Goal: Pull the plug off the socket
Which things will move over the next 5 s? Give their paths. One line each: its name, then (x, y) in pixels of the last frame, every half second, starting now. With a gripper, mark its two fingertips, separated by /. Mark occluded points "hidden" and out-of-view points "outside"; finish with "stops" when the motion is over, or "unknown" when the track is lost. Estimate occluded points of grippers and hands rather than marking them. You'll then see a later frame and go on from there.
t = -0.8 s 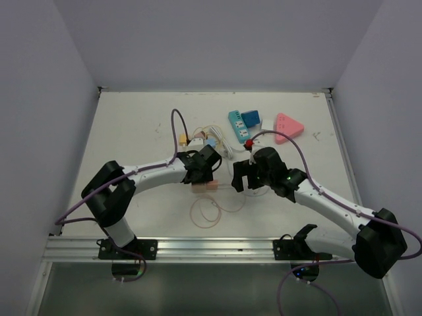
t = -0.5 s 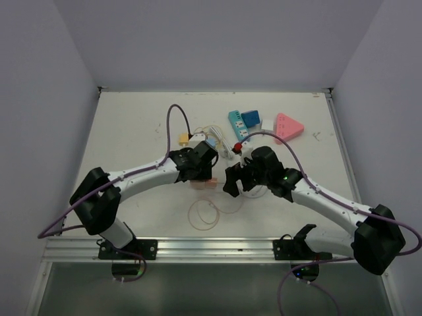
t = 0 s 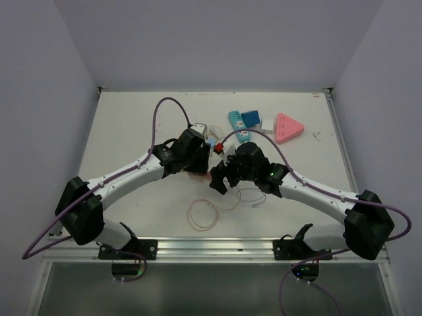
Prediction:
pale pink cube socket: (195, 173) (193, 169) (194, 168) (178, 161) (167, 161) (172, 171) (176, 174) (182, 170) (187, 167) (191, 165) (192, 166)
salmon pink charger plug: (208, 176) (206, 172) (207, 171) (213, 174) (224, 161) (210, 131) (201, 136) (200, 140) (200, 140) hidden (200, 140)
teal charger plug: hidden hidden hidden hidden hidden (180, 158) (183, 157) (188, 154) (193, 150) (195, 150) (196, 153)
coiled pink cable: (209, 210) (208, 209) (208, 209) (210, 210) (210, 208) (210, 196) (209, 189) stops
thin light blue cable: (251, 195) (251, 197) (251, 200) (252, 203) (253, 196) (245, 180) (243, 176) stops
robot's left gripper: (193, 164)/(207, 167) (192, 160)/(205, 163) (191, 159)/(204, 162) (171, 149)/(185, 152) (166, 149)/(179, 153) (167, 161)/(179, 166) (171, 163)/(182, 169) (176, 158)/(188, 165) (183, 154)/(193, 161) (187, 152)/(198, 159) (188, 151)/(198, 158)
robot's right gripper: (210, 185)/(222, 170) (207, 180)/(213, 171) (208, 179)/(211, 172) (218, 183)/(221, 176) (225, 175)/(230, 171) (210, 138)/(215, 136) (200, 134)/(214, 132) (206, 134)/(225, 132) (202, 136)/(217, 141) (190, 142)/(202, 145) (192, 146)/(198, 148)

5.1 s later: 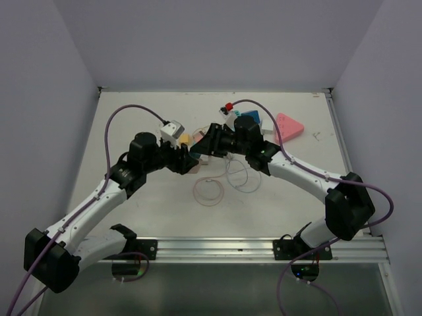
pale pink cube socket: (193, 167) (196, 178) (192, 197) (185, 181) (166, 176) (161, 167) (162, 151) stops
teal charger plug: (196, 153) (203, 149) (227, 110) (220, 135) hidden (216, 156) (218, 160) stops
robot's left gripper: (187, 154)/(198, 161) (191, 164)/(202, 170) (188, 190)/(199, 195) (180, 171)/(192, 173) (158, 169)/(171, 169) (147, 161)/(161, 159) (155, 145)/(167, 143) (152, 147)/(170, 143) (133, 127)/(156, 122) (78, 149)/(106, 139) (88, 170)/(114, 160)
robot's right gripper: (192, 148)/(198, 149) (196, 154)/(203, 155) (227, 99)/(234, 102) (214, 141)/(221, 142) (206, 144)/(224, 146) (229, 122)/(252, 121) (265, 141)/(291, 141) (279, 145)/(306, 147) (292, 152)/(320, 155) (309, 161)/(338, 164) (312, 173)/(340, 176)

